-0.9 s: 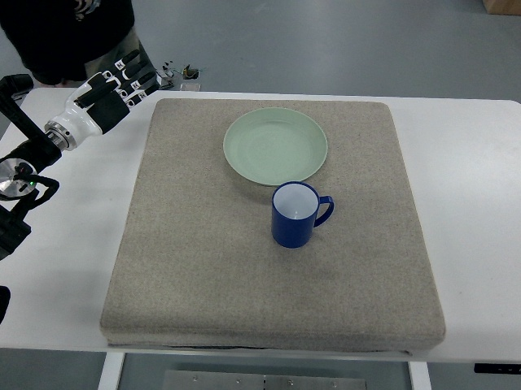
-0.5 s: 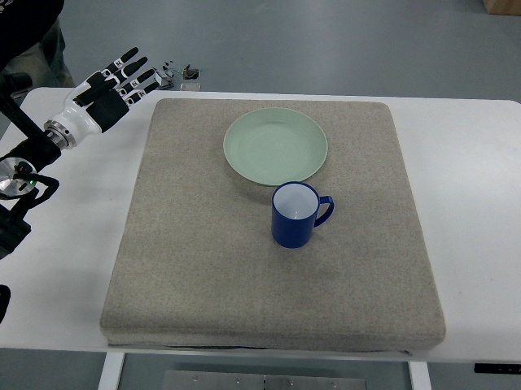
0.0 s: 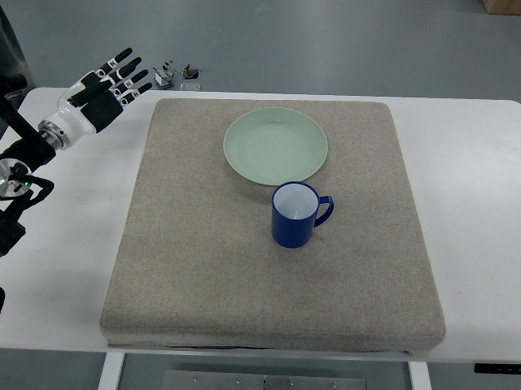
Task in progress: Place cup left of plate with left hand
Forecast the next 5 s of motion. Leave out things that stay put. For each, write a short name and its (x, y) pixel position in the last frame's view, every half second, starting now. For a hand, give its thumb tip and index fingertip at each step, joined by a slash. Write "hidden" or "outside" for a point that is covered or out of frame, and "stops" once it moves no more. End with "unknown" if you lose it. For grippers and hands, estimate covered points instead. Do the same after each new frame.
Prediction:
blue mug with white interior: (297, 214) (297, 214) (297, 214) (297, 214) (297, 214) (297, 214) (297, 214) (297, 214) (297, 216) (291, 203) (206, 133)
black and white robot hand: (110, 83)/(130, 50) (116, 80)/(139, 34) (174, 126)/(202, 70) (243, 178)/(261, 117) (266, 209)/(283, 149) (283, 226)/(299, 167) (290, 229)/(305, 171) (294, 234)/(311, 179) (300, 236)/(314, 189) (296, 219)/(302, 180) (217, 144)/(206, 108)

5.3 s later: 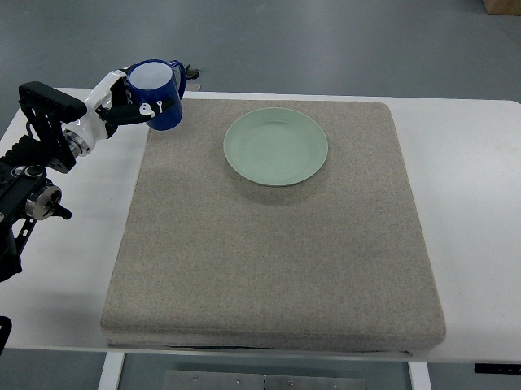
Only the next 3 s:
blue mug with white interior: (158, 93) (164, 116) (167, 127) stops
black and white robot hand: (173, 102)/(153, 68) (181, 121)/(160, 91) (184, 133)/(167, 97) (186, 140)/(165, 94) (168, 118)/(156, 72) (138, 79)/(147, 38) (108, 41)/(138, 5)

